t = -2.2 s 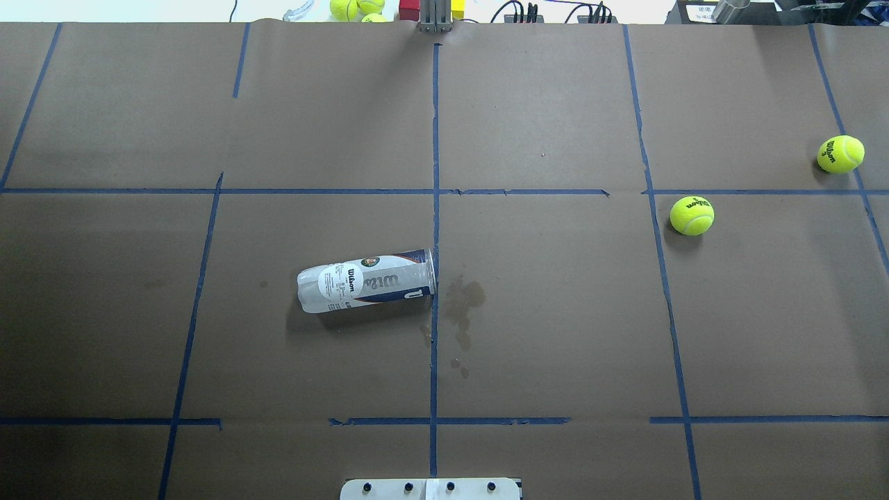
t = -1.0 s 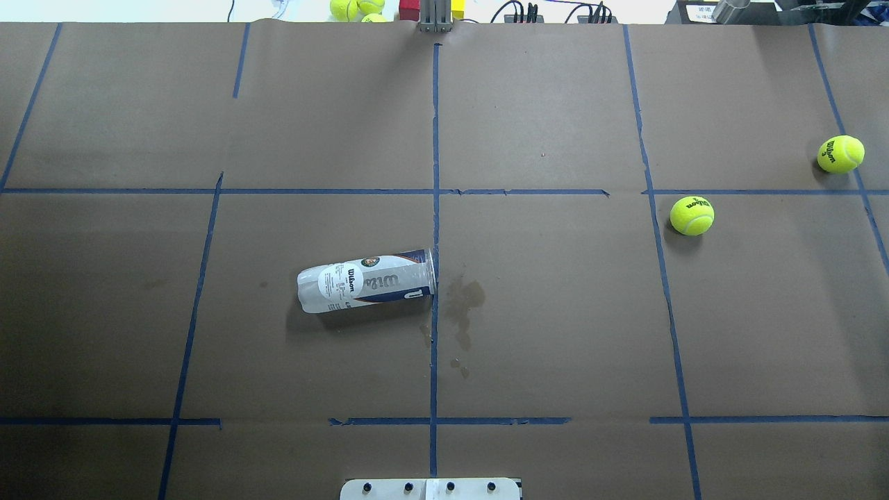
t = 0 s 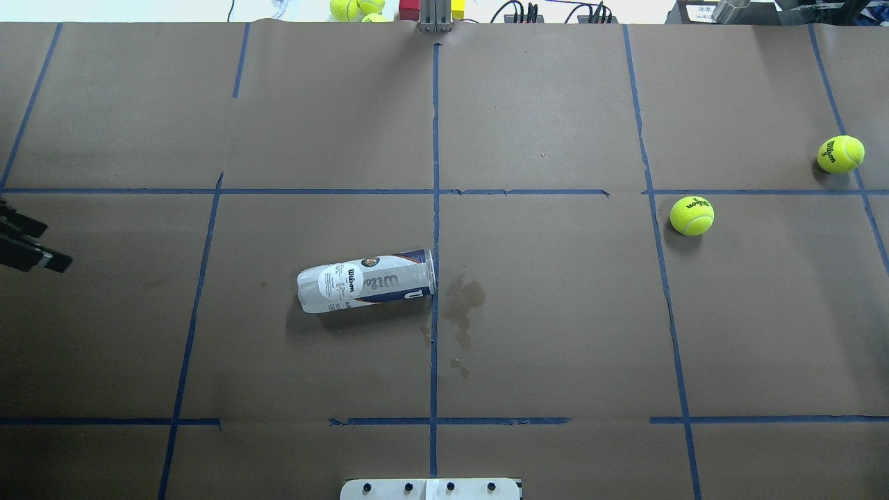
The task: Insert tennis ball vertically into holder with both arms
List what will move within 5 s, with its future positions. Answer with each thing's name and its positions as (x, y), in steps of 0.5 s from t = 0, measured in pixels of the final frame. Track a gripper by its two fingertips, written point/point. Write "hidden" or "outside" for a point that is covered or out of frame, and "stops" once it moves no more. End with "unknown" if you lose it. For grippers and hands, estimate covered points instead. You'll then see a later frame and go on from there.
robot's left gripper: (48, 234)/(72, 265) (186, 224)/(208, 263) (306, 249)/(330, 297) (383, 232)/(404, 286) (421, 201)/(436, 254) (426, 205)/(435, 258) (426, 220)/(430, 273) (429, 227)/(435, 280) (418, 244)/(427, 296) stops

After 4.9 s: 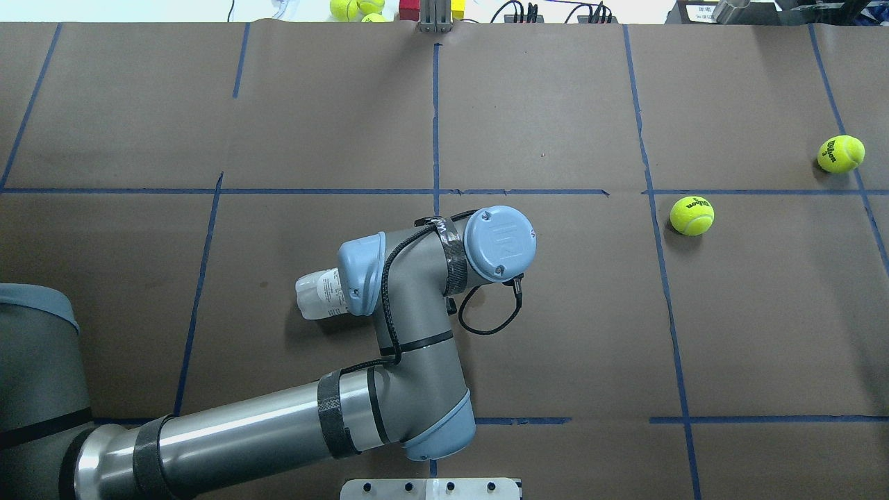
clear Wilson tennis ball can: (364, 286) (364, 286) (364, 286) (364, 286) hidden hidden (464, 225) (447, 243) (447, 252) stops
robot's left gripper: (416, 248)/(423, 300) (417, 244)/(424, 294) (412, 246)/(419, 294) (410, 252)/(415, 290) (428, 239)/(434, 273) (474, 198)/(486, 234) (477, 174)/(498, 209) (452, 195)/(471, 230) (449, 210)/(467, 246) (446, 210)/(465, 249) (441, 212)/(459, 249)
robot's right gripper: outside outside outside outside outside outside outside outside (818, 114)/(869, 128) (743, 141)/(797, 151) (699, 166)/(752, 171)

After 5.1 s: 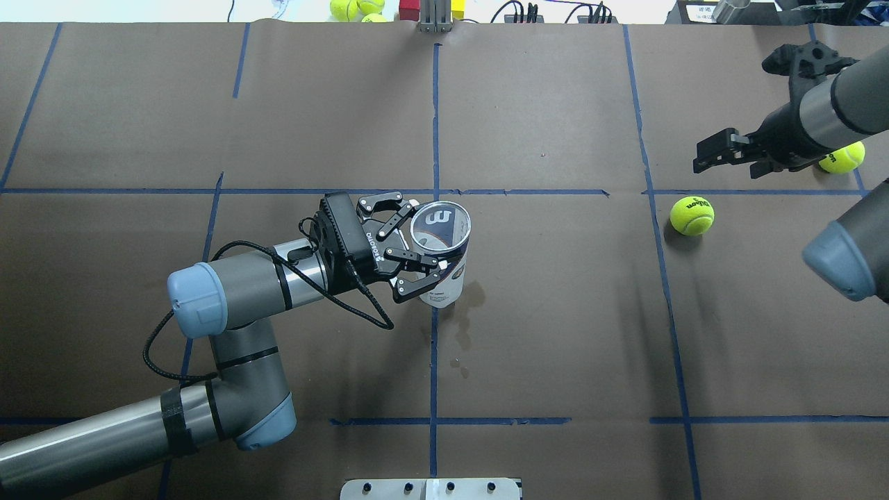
yellow tennis ball: (692, 215) (692, 215) (690, 215) (683, 206) (670, 175) (570, 179) (480, 200) (443, 209) (438, 217) (439, 229) (443, 230)
robot's right gripper: (697, 168)/(750, 172) (677, 189)/(728, 190) (663, 214)/(712, 213) (665, 217)/(700, 216) (646, 181)/(684, 182) (543, 167)/(588, 183) (445, 192)/(491, 213) (419, 201)/(464, 220) (416, 202)/(459, 220) (407, 199)/(466, 225) (486, 148)/(547, 177)

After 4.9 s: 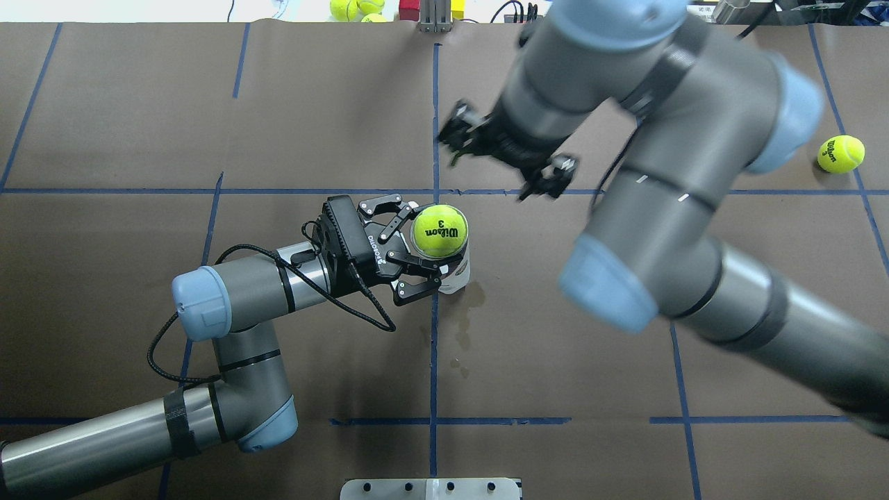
yellow tennis ball: (840, 154) hidden hidden (840, 154) (840, 154) (840, 154) (840, 154) (840, 154) (840, 154) (834, 146) (782, 121)
robot's right gripper: (453, 165)/(515, 195) (605, 102)/(666, 122) (686, 94)/(748, 105) (760, 107)/(821, 107) (836, 134)/outside (853, 146)/outside (844, 150)/outside (829, 157)/(874, 146) (824, 164)/(868, 151) (826, 161)/(857, 151) (771, 115)/(803, 112)

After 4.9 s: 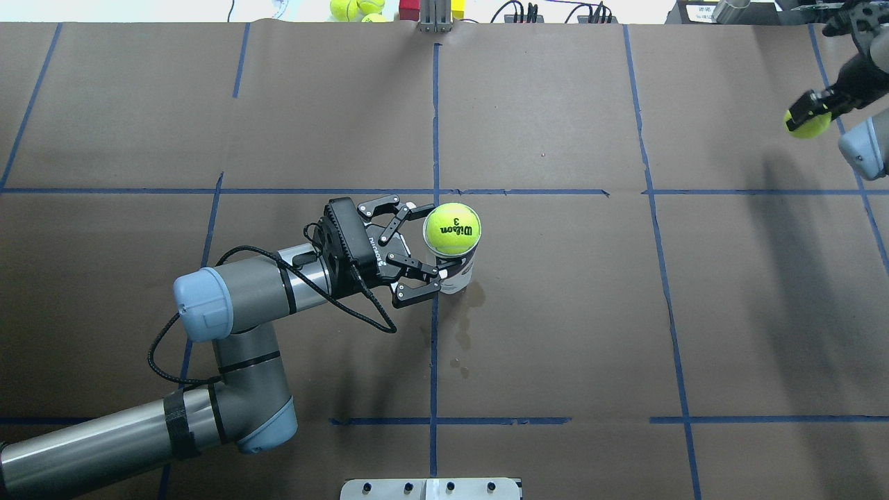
yellow tennis ball: (451, 229) (451, 228) (451, 225) (453, 263) (453, 264) hidden hidden hidden hidden hidden hidden
yellow tennis ball: (808, 118) (689, 129) (544, 190) (488, 192) (464, 197) (457, 231) (451, 243) stops
robot's left gripper: (436, 213)/(460, 260) (435, 213)/(458, 260) (437, 214)/(459, 258) (437, 215)/(458, 258) (436, 215)/(458, 258) (437, 215)/(458, 258) (434, 210)/(457, 255) (395, 179)/(422, 230) (345, 192)/(369, 244) (289, 152)/(316, 202) (190, 65)/(229, 108)
robot's right gripper: (789, 126)/(820, 120) (666, 128)/(705, 136) (520, 186)/(565, 203) (463, 190)/(508, 207) (439, 192)/(482, 209) (424, 195)/(483, 218) (423, 192)/(486, 217) (510, 146)/(572, 169) (630, 120)/(693, 133) (739, 95)/(801, 97) (844, 78)/outside

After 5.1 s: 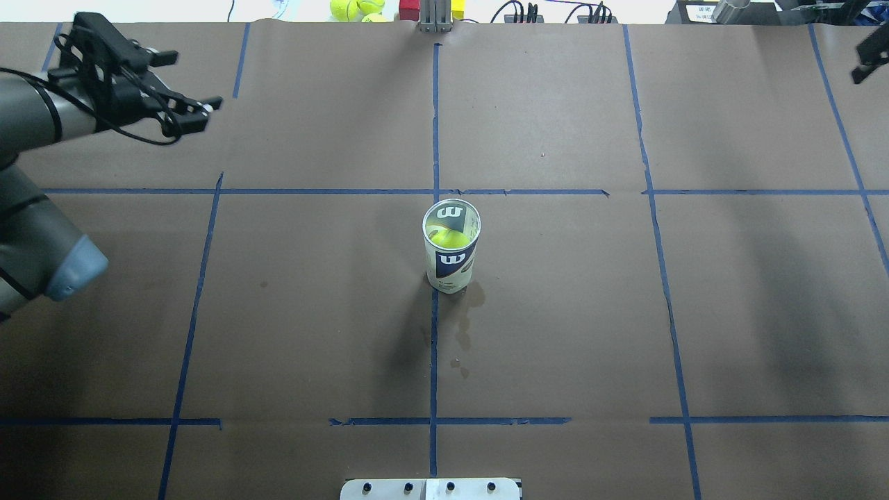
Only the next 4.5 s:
robot's left gripper: (179, 60)/(220, 103) (61, 46)/(111, 78) outside/(11, 102) outside outside outside outside outside outside outside
robot's right gripper: (856, 80)/outside outside outside outside outside outside outside outside outside outside

